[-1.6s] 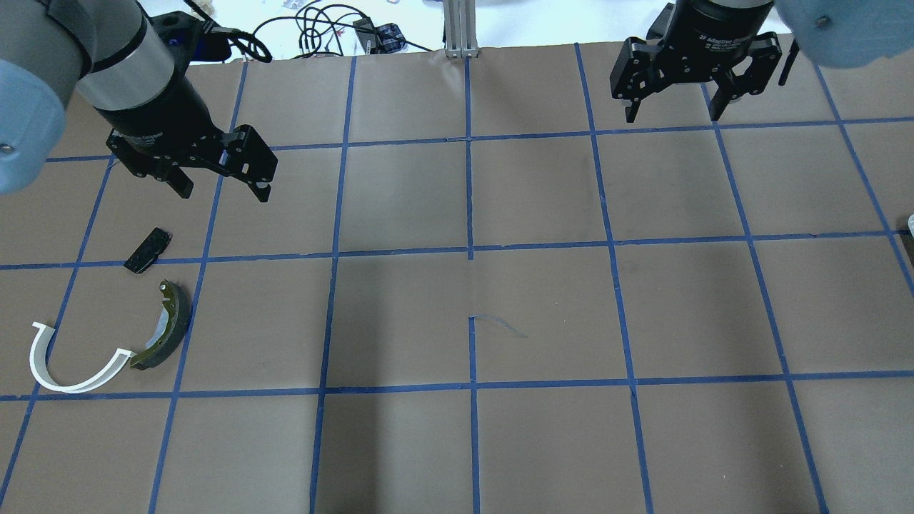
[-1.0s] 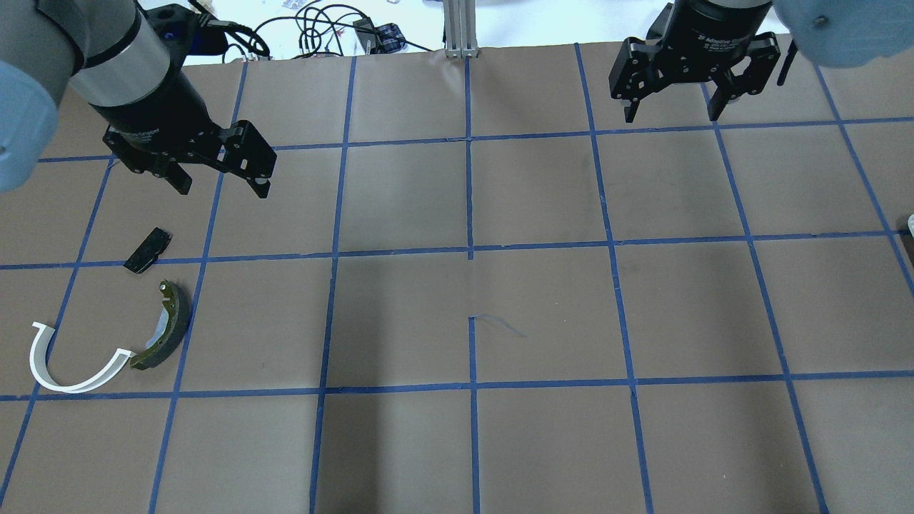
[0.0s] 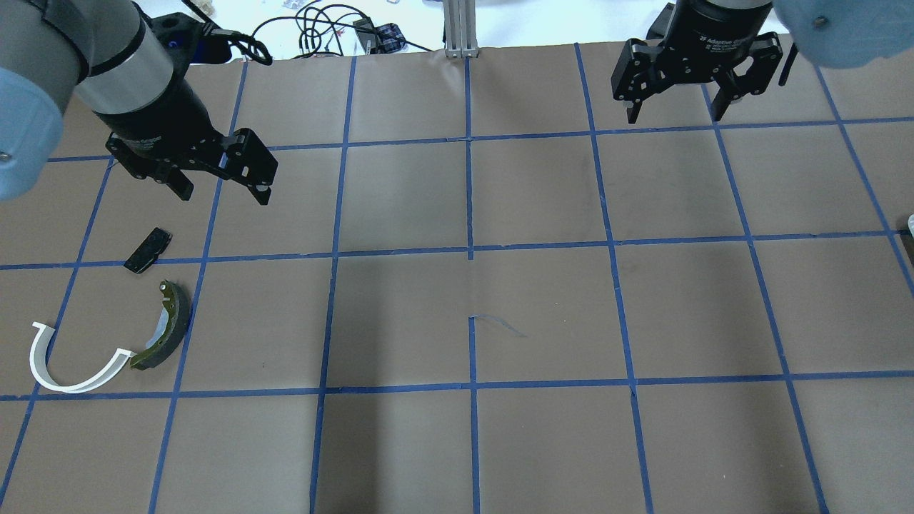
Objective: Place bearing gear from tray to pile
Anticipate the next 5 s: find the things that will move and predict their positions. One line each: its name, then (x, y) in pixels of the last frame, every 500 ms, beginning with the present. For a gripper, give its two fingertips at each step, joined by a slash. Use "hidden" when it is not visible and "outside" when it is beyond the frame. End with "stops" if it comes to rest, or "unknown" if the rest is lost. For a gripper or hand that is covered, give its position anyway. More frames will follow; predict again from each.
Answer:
robot's right gripper: (635, 118)/(713, 114) (636, 117)/(714, 113) (735, 92)/(814, 84) outside outside outside outside outside outside outside outside

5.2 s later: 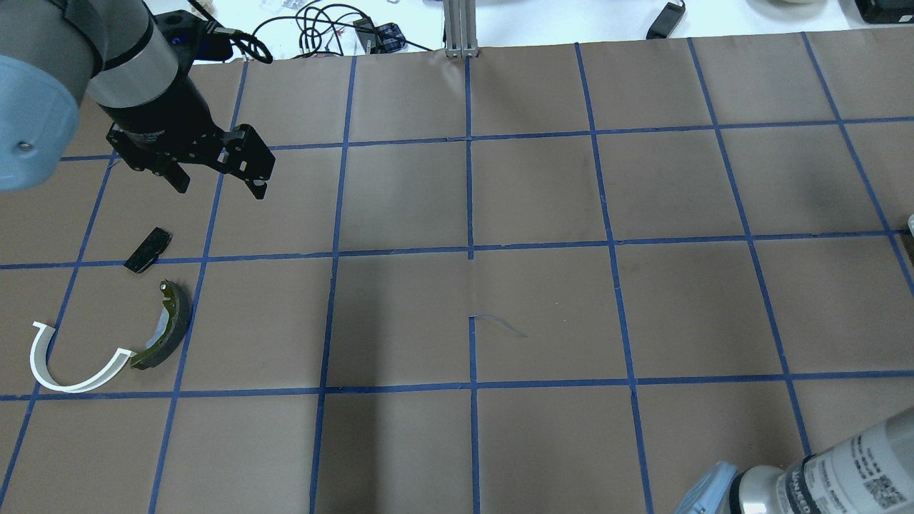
small black bearing gear: hidden (824, 160) (641, 162) (571, 189) (501, 215) (456, 234) stops
robot's left gripper: (193, 185)/(263, 191) (194, 187)/(263, 193) (194, 189)/(264, 195) (196, 195)/(265, 200) (202, 195)/(270, 200) (208, 191)/(274, 197) (256, 172)/(319, 178) (352, 180)/(408, 189) (409, 198)/(457, 209) (430, 214)/(476, 225) (434, 225)/(476, 234)
robot's right gripper: outside (819, 154)/(838, 153) (632, 162)/(648, 164) (512, 185)/(525, 188) (465, 224)/(477, 226) (453, 223)/(488, 229) (489, 179)/(542, 187) (612, 149)/(674, 149) (812, 161)/(874, 151) outside outside

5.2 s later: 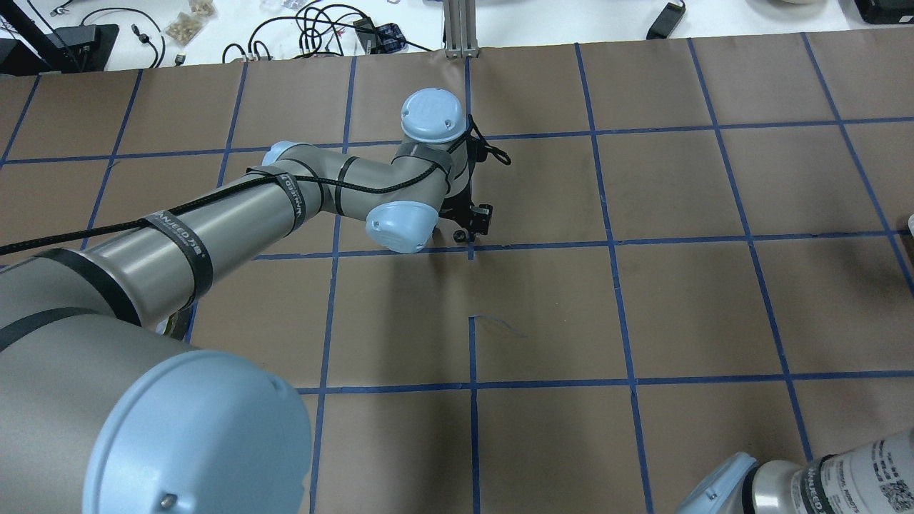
small black bearing gear: (458, 236) (458, 236) (449, 218) (385, 183) (230, 156) (151, 209) (117, 258) (121, 280) (125, 303) (127, 317) (127, 318)
small black bearing gear: hidden hidden hidden hidden hidden (845, 231) (781, 234) (658, 239) (535, 243) (467, 251) (463, 254)
robot's left gripper: (440, 229)/(470, 236) (447, 231)/(462, 234) (436, 205)/(452, 209) (353, 157)/(368, 160) (228, 157)/(243, 160) (135, 207)/(150, 209) (122, 274)/(136, 274) (135, 299)/(150, 299) (138, 308)/(152, 309) (126, 314)/(141, 315) (104, 302)/(147, 306)
robot's right gripper: outside outside outside outside outside outside (757, 234)/(774, 235) (592, 237)/(606, 242) (501, 244)/(513, 249) (465, 250)/(478, 255) (457, 236)/(499, 251)

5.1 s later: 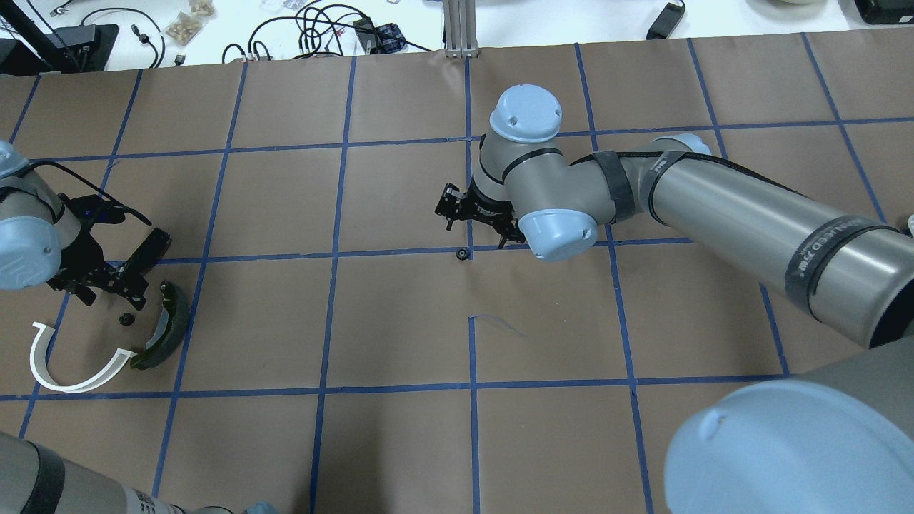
small black bearing gear: (463, 254) (463, 254) (463, 254) (463, 254) (463, 254) (463, 254) (463, 254) (463, 254) (455, 245) (389, 201) (240, 160)
robot's left gripper: (101, 298)/(147, 302) (115, 248)/(167, 252) (220, 195)/(273, 202) (345, 192)/(397, 201) (415, 214)/(463, 223) (432, 238)/(478, 248) (440, 246)/(482, 256) (452, 250)/(472, 255) (453, 246)/(465, 248) (388, 202)/(401, 204) (237, 159)/(251, 159)
robot's right gripper: (460, 230)/(504, 246) (546, 183)/(602, 193) (646, 144)/(718, 149) (633, 126)/(712, 128) (617, 106)/(694, 110) (605, 104)/(681, 112) stops

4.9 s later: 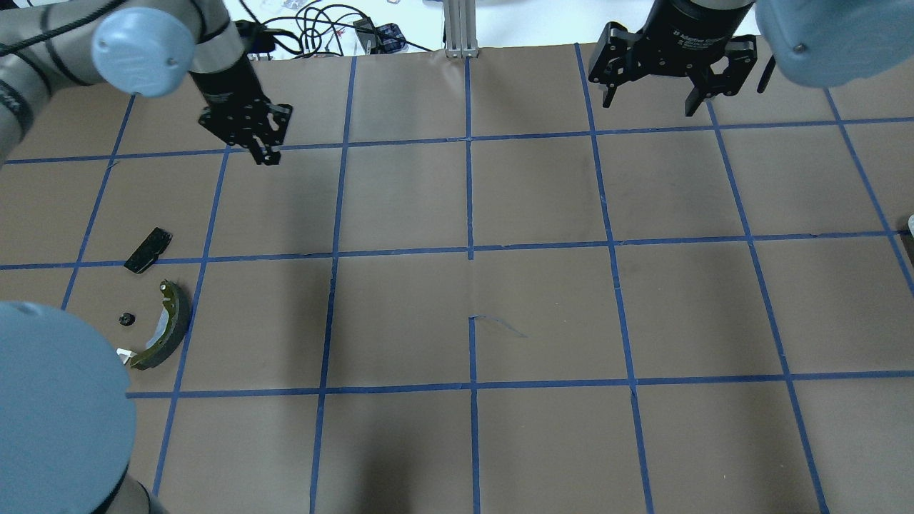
small black bearing gear: (267, 157) (139, 190) (77, 238) (93, 277) (105, 299) (101, 313) (103, 316) stops
robot's left gripper: (262, 160)/(276, 160) (120, 192)/(134, 189) (80, 252)/(92, 249) (98, 284)/(111, 282) (110, 302)/(122, 300) (105, 315)/(117, 314) (105, 315)/(117, 313) (102, 316)/(123, 314) (75, 306)/(119, 302) (65, 262)/(120, 258) (119, 190)/(183, 183)

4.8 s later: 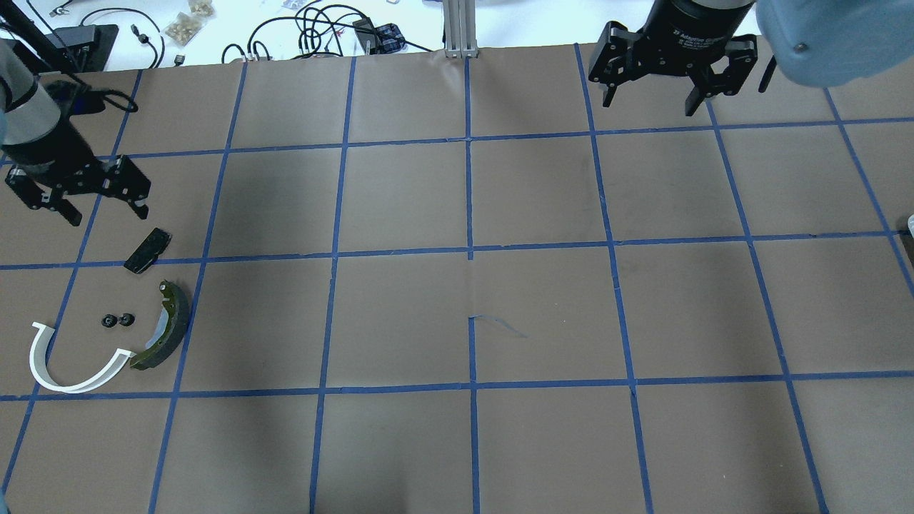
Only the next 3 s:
robot's left gripper: (87, 221)/(148, 214) (173, 167)/(240, 165) (228, 170)/(297, 178) (253, 189)/(324, 198) (246, 185)/(317, 191) stops

